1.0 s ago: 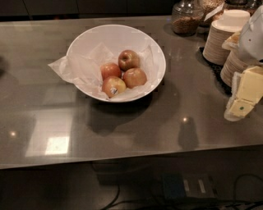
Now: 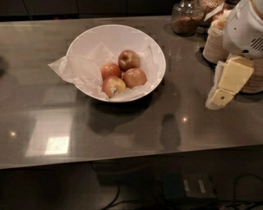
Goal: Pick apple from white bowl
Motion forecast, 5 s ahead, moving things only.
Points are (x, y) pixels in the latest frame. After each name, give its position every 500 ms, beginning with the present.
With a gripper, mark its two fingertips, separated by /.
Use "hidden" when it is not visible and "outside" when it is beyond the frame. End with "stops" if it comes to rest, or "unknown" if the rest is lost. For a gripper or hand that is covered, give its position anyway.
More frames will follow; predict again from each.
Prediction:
robot gripper: (211, 106)/(210, 32) (205, 105)/(204, 32) (191, 100)/(193, 32) (179, 94)/(183, 31) (166, 90)/(169, 32) (155, 86)/(158, 42) (152, 83)/(155, 43) (150, 80)/(153, 44) (144, 72)/(146, 48) (140, 74)/(141, 49) (137, 79)/(139, 53)

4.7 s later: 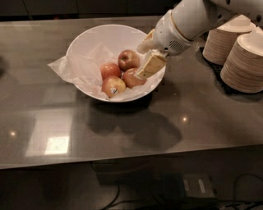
red apple: (135, 78) (135, 78) (134, 79) (134, 78) (134, 77) (133, 77) (133, 78) (133, 78) (132, 76) (132, 73) (131, 68)
dark red apple: (129, 61) (129, 61) (129, 61) (127, 60) (123, 60) (122, 60) (122, 60) (123, 61) (124, 62) (125, 64) (128, 69)
robot gripper: (138, 76)/(140, 50) (136, 81)/(138, 55) (134, 86)/(137, 60) (132, 88)/(136, 64) (130, 90)/(135, 66) (129, 89)/(134, 67) (128, 88)/(133, 67) (128, 87)/(134, 67) (128, 84)/(132, 64) (128, 80)/(130, 60) (128, 76)/(129, 54)

